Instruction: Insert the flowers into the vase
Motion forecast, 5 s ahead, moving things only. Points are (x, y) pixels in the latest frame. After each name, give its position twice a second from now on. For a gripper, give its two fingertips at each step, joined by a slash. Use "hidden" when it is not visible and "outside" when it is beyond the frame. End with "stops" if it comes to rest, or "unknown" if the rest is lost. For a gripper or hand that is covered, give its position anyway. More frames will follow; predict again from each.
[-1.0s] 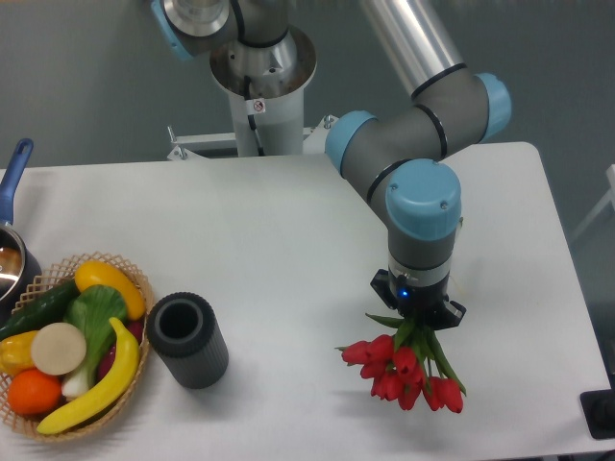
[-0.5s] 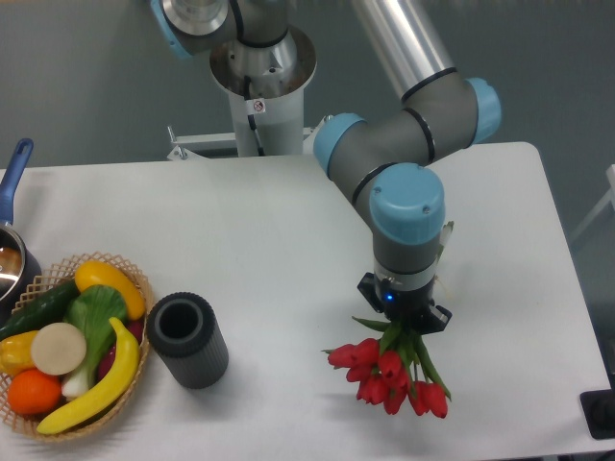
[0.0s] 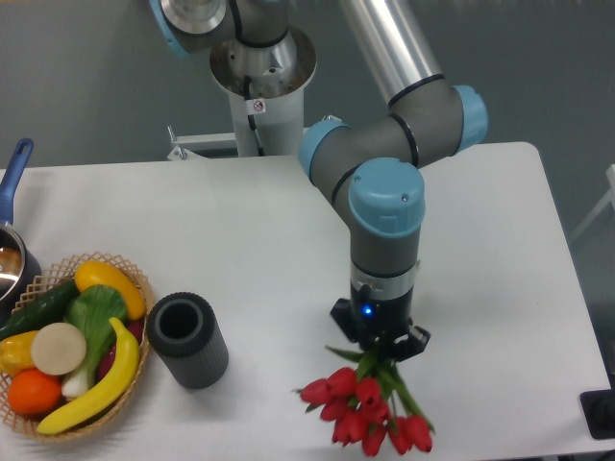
red tulip bouquet: (375, 384) (282, 411) (227, 402) (177, 360) (147, 318) (126, 304) (120, 312) (119, 315) (119, 312) (123, 316) (135, 310)
gripper: (377, 367)/(377, 367) (284, 408)/(283, 408) (238, 418)/(237, 416) (187, 371)/(182, 365) (155, 310)/(150, 304) (144, 308)/(139, 301) (147, 324)/(142, 315) (142, 320)/(136, 309) (144, 317)/(138, 307) (148, 326)/(142, 312) (162, 322)/(154, 305)

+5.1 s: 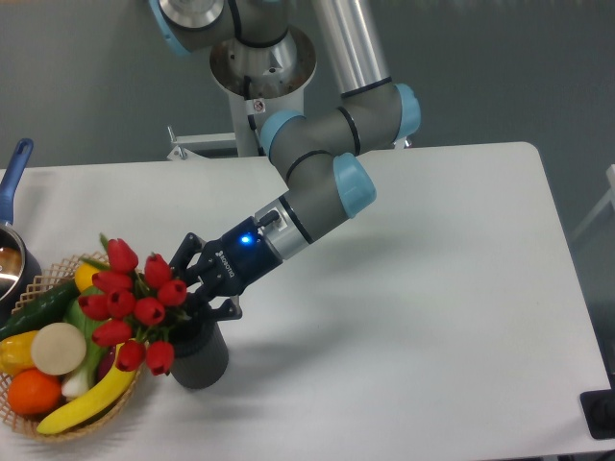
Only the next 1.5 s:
gripper: (163, 322)/(155, 304) (185, 325)/(168, 294) (212, 328)/(186, 286) (304, 318)/(260, 274)

